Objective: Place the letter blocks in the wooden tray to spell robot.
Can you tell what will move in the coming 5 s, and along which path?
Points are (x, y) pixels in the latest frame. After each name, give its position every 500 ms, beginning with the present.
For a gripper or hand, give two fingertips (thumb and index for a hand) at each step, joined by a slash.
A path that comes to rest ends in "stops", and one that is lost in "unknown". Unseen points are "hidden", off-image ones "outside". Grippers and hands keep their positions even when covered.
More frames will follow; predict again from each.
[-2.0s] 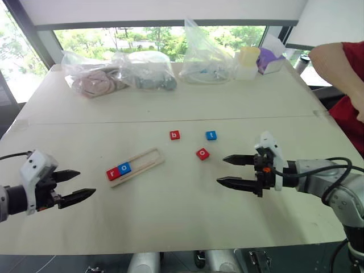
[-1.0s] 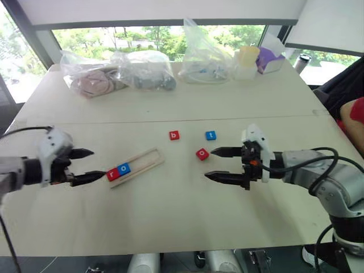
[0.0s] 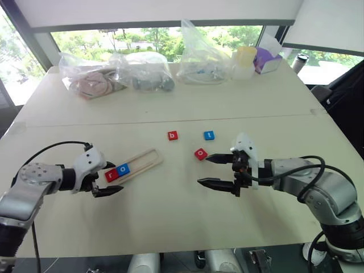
wooden tray: (134, 168) (132, 169) (134, 170) (147, 171) (158, 171) (159, 173) (158, 173) stops
red letter r block: (111, 175) (110, 176) (112, 176) (125, 172) (136, 169) (138, 171) (136, 172) stops
blue letter o block: (123, 169) (121, 170) (123, 170) (136, 169) (149, 169) (150, 171) (149, 171) stops
red letter b block: (172, 135) (171, 136) (170, 136) (173, 136) (173, 135) (171, 135) (170, 135) (178, 136) (222, 143) (219, 163) (218, 164)
left gripper: (116, 165)/(124, 187) (110, 167)/(119, 188) (110, 168)/(117, 188) (124, 163)/(126, 185) (135, 160)/(133, 181) (127, 155)/(126, 179) (104, 136)/(115, 155) (113, 134)/(130, 151) (143, 134)/(157, 154) (146, 134)/(158, 153) (150, 155)/(158, 179)
right gripper: (205, 159)/(197, 181) (205, 159)/(196, 181) (205, 160)/(196, 181) (205, 158)/(196, 179) (205, 150)/(194, 170) (201, 117)/(183, 131) (170, 124)/(159, 140) (179, 130)/(170, 139) (224, 138)/(214, 144) (223, 151)/(201, 159) (235, 144)/(224, 162)

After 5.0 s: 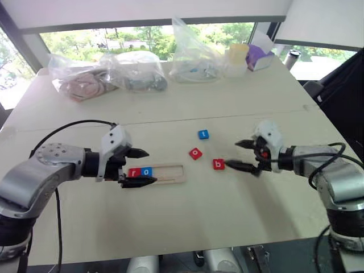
red letter b block: (218, 164) (220, 164) (207, 163) (158, 162) (159, 169) stops
red letter o block: (195, 154) (196, 153) (197, 153) hidden hidden hidden hidden (198, 153) (207, 157) (216, 161) (220, 162)
left gripper: (150, 155)/(158, 179) (137, 157)/(147, 180) (118, 154)/(129, 177) (94, 154)/(106, 176) (102, 156)/(114, 177) (107, 153)/(119, 174) (126, 148)/(139, 169) (140, 145)/(153, 165) (144, 141)/(155, 162) (147, 138)/(157, 159) (144, 142)/(154, 164)
right gripper: (235, 144)/(224, 162) (220, 157)/(219, 178) (204, 157)/(203, 169) (155, 156)/(154, 169) (155, 162)/(154, 177) (159, 156)/(157, 181) (190, 146)/(178, 165) (206, 143)/(189, 155) (213, 148)/(198, 159) (221, 154)/(206, 162) (225, 153)/(209, 166)

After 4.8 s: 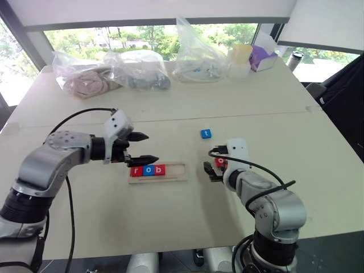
red letter o block: (220, 162) (220, 162) (221, 162) (188, 152) (173, 163) (169, 169) (170, 171) (170, 170) stops
left gripper: (149, 137)/(159, 158) (136, 150)/(146, 172) (126, 158)/(137, 180) (121, 162)/(131, 185) (121, 162)/(131, 185) (123, 159)/(133, 182) (123, 156)/(134, 179) (124, 155)/(135, 177) (126, 155)/(137, 177) (129, 145)/(141, 166) (132, 140)/(145, 161)
right gripper: (226, 154)/(205, 163) (223, 151)/(215, 169) (218, 153)/(218, 171) (185, 145)/(185, 160) (170, 158)/(169, 171) (167, 157)/(166, 180) (175, 141)/(173, 168) (174, 147)/(173, 174) (171, 148)/(170, 175) (188, 134)/(180, 153) (204, 126)/(191, 138)

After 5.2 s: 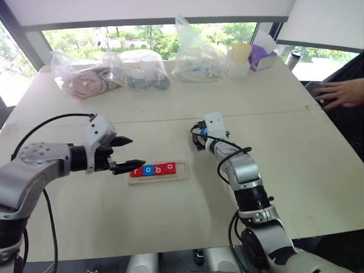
blue letter t block: (205, 133) (205, 130) (217, 138) (208, 160) (207, 160) (207, 160) (197, 164) (183, 169) (181, 166) (176, 168) (176, 167)
left gripper: (133, 141)/(146, 162) (133, 140)/(146, 162) (141, 147)/(151, 170) (146, 147)/(154, 171) (148, 147)/(155, 170) (146, 156)/(152, 181) (137, 162)/(145, 187) (130, 167)/(137, 193) (129, 164)/(138, 189) (129, 161)/(139, 185) (129, 161)/(139, 184)
right gripper: (206, 125)/(193, 137) (209, 129)/(198, 137) (221, 133)/(212, 142) (212, 153)/(202, 163) (224, 147)/(206, 163) (209, 150)/(206, 172) (199, 155)/(197, 173) (185, 163)/(185, 176) (183, 160)/(182, 172) (177, 162)/(178, 173) (175, 148)/(177, 174)
human hand on the left: (324, 109)/(315, 98) (313, 100)/(306, 96) (316, 101)/(309, 97) (315, 100)/(308, 96) (319, 102)/(312, 100) (330, 107)/(323, 110) (336, 113)/(330, 117) (339, 121)/(334, 126) (336, 122)/(332, 126) outside outside

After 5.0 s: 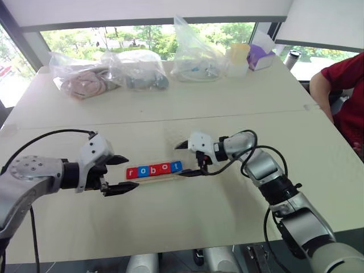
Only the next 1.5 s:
right gripper: (175, 148)/(177, 174) (184, 143)/(180, 167) (180, 143)/(177, 167) (187, 138)/(181, 160)
human hand on the right: outside (349, 142)/(353, 148) (355, 151)/(359, 156) (349, 143)/(354, 150)

